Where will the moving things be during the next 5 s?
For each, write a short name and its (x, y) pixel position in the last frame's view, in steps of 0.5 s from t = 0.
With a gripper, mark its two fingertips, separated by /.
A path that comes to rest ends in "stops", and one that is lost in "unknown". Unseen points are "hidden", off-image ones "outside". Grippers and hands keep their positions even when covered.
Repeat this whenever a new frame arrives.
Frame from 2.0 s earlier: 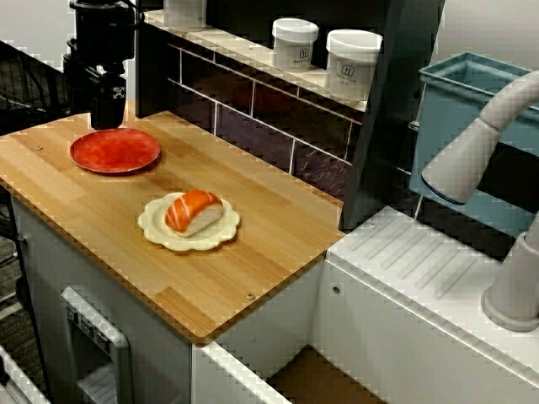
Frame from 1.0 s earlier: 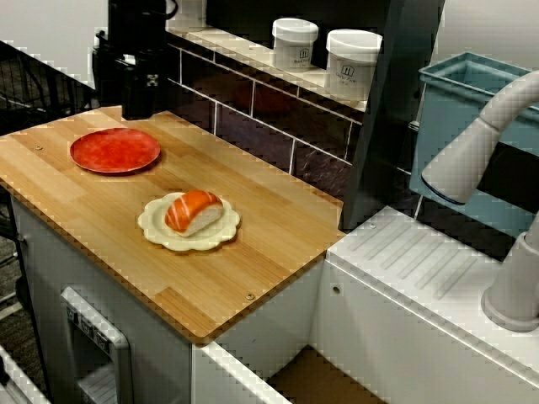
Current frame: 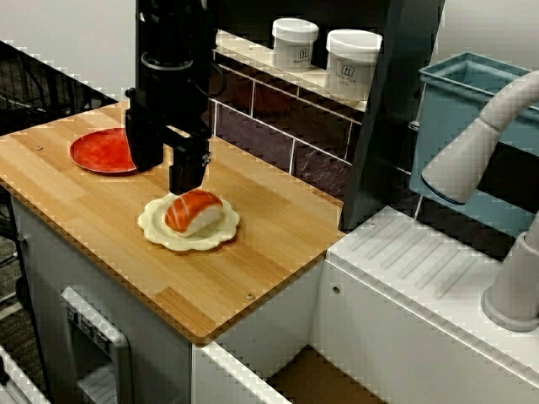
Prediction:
salmon sushi piece: (194, 213) (193, 212) (187, 209) (181, 206) (171, 182) (147, 137) (113, 81) (98, 112) (97, 141) (96, 153) (96, 153)
black robot gripper: (147, 167)/(184, 192) (154, 191)/(189, 215) (159, 195)/(192, 218) (165, 199)/(196, 220) (157, 178)/(188, 197) (133, 134)/(162, 150) (99, 81)/(127, 91) (84, 113)/(115, 124) (81, 138)/(115, 152) (83, 137)/(119, 150) (89, 119)/(124, 130)

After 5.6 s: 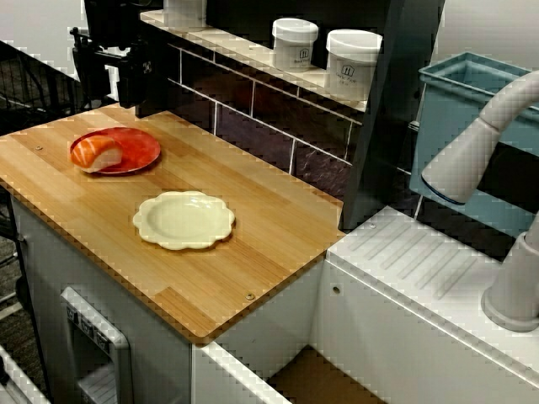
salmon sushi piece: (96, 153) (96, 153) (96, 153) (96, 153) (96, 152) (95, 149) (108, 138) (140, 125) (156, 151) (166, 175) (175, 195)
black robot gripper: (97, 97)/(131, 105) (87, 108)/(119, 119) (77, 120)/(107, 133) (74, 132)/(104, 146) (78, 143)/(105, 158) (78, 146)/(105, 160) (92, 134)/(118, 148) (124, 120)/(149, 136) (137, 146)/(165, 164) (147, 171)/(175, 191) (158, 190)/(185, 211)

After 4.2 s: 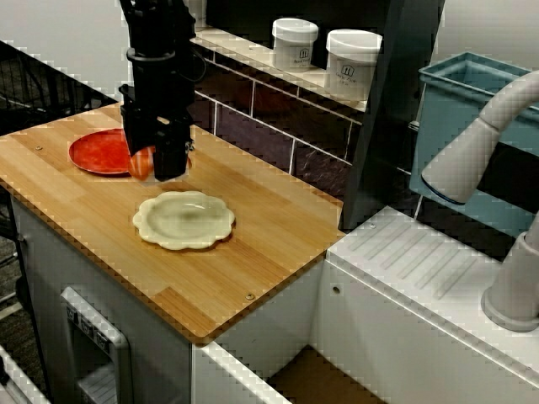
salmon sushi piece: (160, 163) (169, 183) (174, 198) (171, 203) (171, 202) (174, 206) (175, 205) (176, 201) (168, 162) (183, 147) (188, 155)
black robot gripper: (141, 159)/(168, 178) (152, 179)/(179, 199) (152, 189)/(181, 211) (137, 187)/(170, 209) (128, 189)/(161, 211) (135, 198)/(169, 221) (146, 205)/(176, 225) (151, 205)/(179, 223) (141, 167)/(170, 183) (162, 153)/(189, 167) (165, 155)/(197, 169)

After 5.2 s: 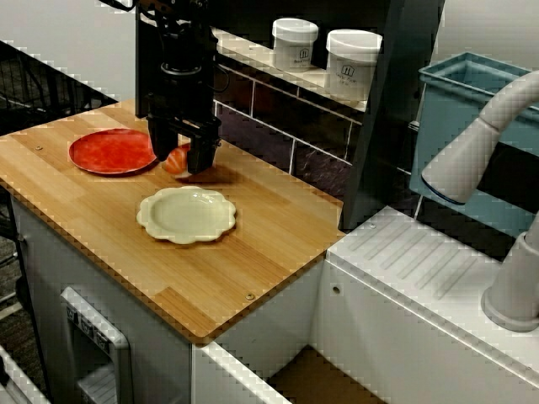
red round plate: (115, 151) (115, 151) (115, 151) (115, 151) (115, 151) (115, 151) (115, 151) (114, 151) (114, 150) (122, 165) (122, 165)
cream scalloped plate: (186, 215) (186, 215) (186, 215) (186, 215) (186, 215) (186, 215) (186, 215) (188, 217) (197, 222) (205, 227) (205, 227)
black robot gripper: (164, 157)/(199, 172) (155, 151)/(191, 165) (140, 116)/(175, 125) (104, 105)/(140, 117) (70, 116)/(97, 130) (95, 152)/(120, 172) (112, 172)/(140, 193) (117, 174)/(145, 195) (123, 186)/(152, 209) (131, 188)/(162, 210) (138, 192)/(170, 212)

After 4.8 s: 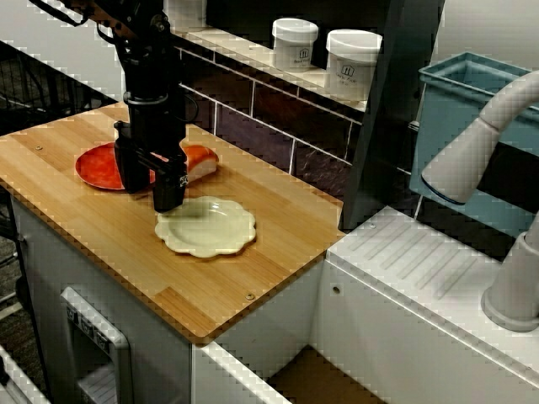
cream scalloped plate: (205, 227) (205, 227) (205, 227) (205, 227) (209, 230) (219, 238) (233, 251) (238, 259) (231, 254) (223, 249) (221, 246)
black robot gripper: (136, 190)/(167, 210) (143, 194)/(174, 215) (152, 196)/(184, 216) (160, 199)/(193, 219) (167, 208)/(200, 229) (176, 219)/(208, 241) (187, 231)/(220, 255) (190, 236)/(224, 260) (174, 218)/(208, 241) (165, 202)/(199, 223) (154, 174)/(186, 192)

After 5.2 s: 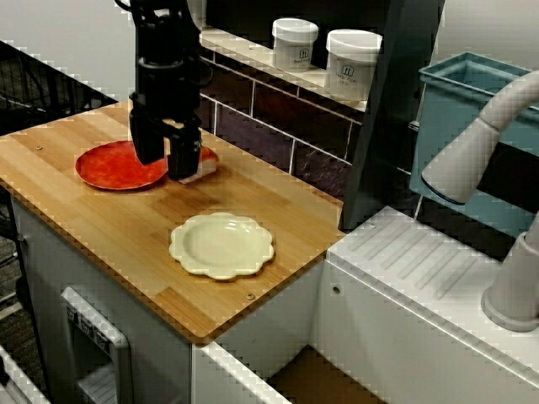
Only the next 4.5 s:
salmon sushi piece: (193, 165) (193, 165) (193, 165) (193, 165) (193, 164) (190, 165) (178, 154) (154, 124) (128, 90) (133, 98)
red round plate: (122, 165) (122, 165) (122, 165) (122, 165) (122, 165) (125, 157) (130, 151) (135, 151) stops
black robot gripper: (149, 162)/(181, 178) (159, 137)/(189, 153) (168, 138)/(199, 153) (172, 148)/(204, 162) (174, 158)/(207, 174) (173, 162)/(202, 178) (162, 152)/(188, 166) (136, 123)/(164, 135) (109, 90)/(138, 101) (115, 100)/(145, 112)

